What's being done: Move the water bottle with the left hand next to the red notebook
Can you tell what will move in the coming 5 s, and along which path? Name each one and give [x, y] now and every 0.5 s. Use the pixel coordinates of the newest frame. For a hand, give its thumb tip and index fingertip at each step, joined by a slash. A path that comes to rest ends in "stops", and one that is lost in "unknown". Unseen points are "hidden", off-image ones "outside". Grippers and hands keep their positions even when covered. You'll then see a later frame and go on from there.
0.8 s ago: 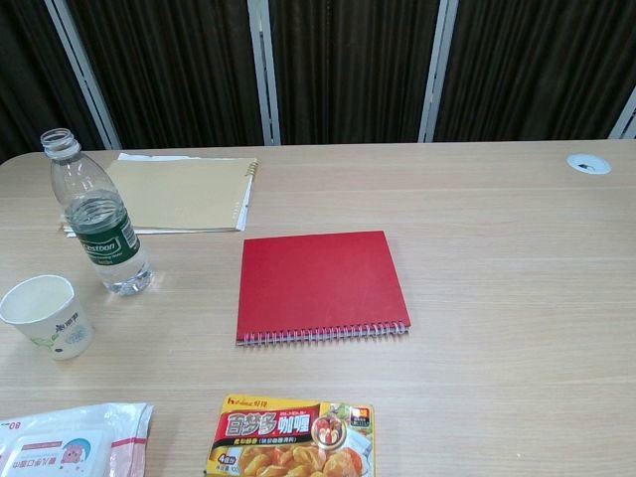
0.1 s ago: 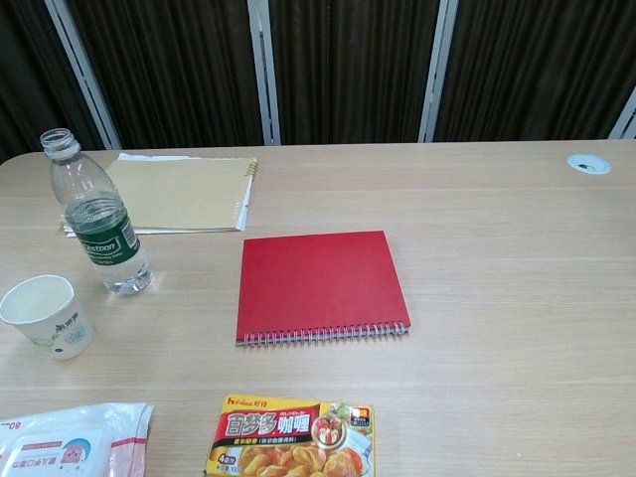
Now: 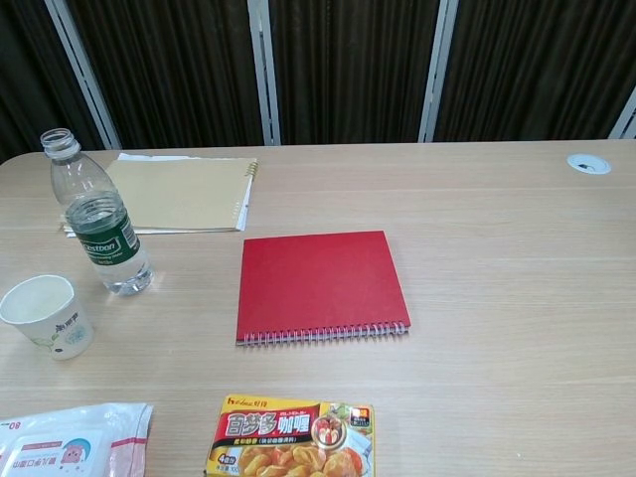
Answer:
clear water bottle with green label: [99, 219] [99, 219] [99, 219] [100, 218] [105, 215] [116, 200] [105, 153] [52, 169] [15, 198] [2, 207] [0, 207]
left robot hand: outside [35, 241]/[43, 147] [78, 239]/[81, 156] [114, 236]/[114, 164] [134, 229]/[141, 179] [147, 211]/[154, 188] [137, 171]/[143, 154] [77, 197]/[92, 169] [26, 237]/[49, 198] [4, 249]/[18, 199] [0, 248]/[7, 195]

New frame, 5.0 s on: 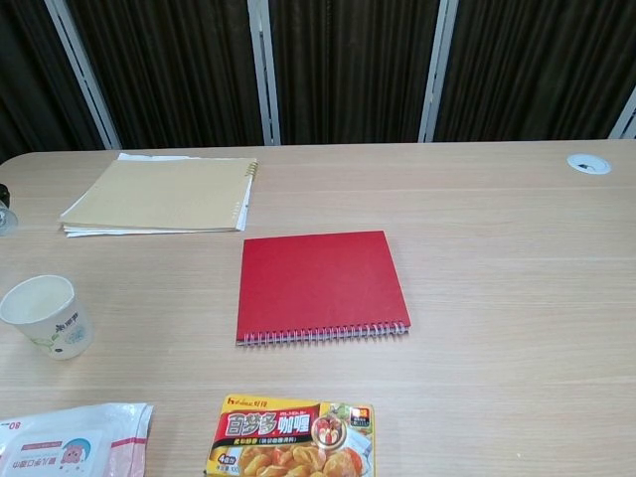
clear water bottle with green label: [0, 207] [0, 212] [0, 217] [0, 213] [5, 186] [76, 170] [164, 177] [180, 206] [180, 222] [179, 232] [177, 233]
left robot hand: [0, 248]/[7, 195] [0, 248]/[15, 201] [0, 251]/[17, 205] [0, 251]/[16, 201] [20, 212]/[36, 176] [103, 185]/[114, 164] [195, 189]/[200, 173] [211, 219]/[213, 202] [211, 238]/[215, 198] [203, 239]/[208, 185] [159, 213]/[168, 152]

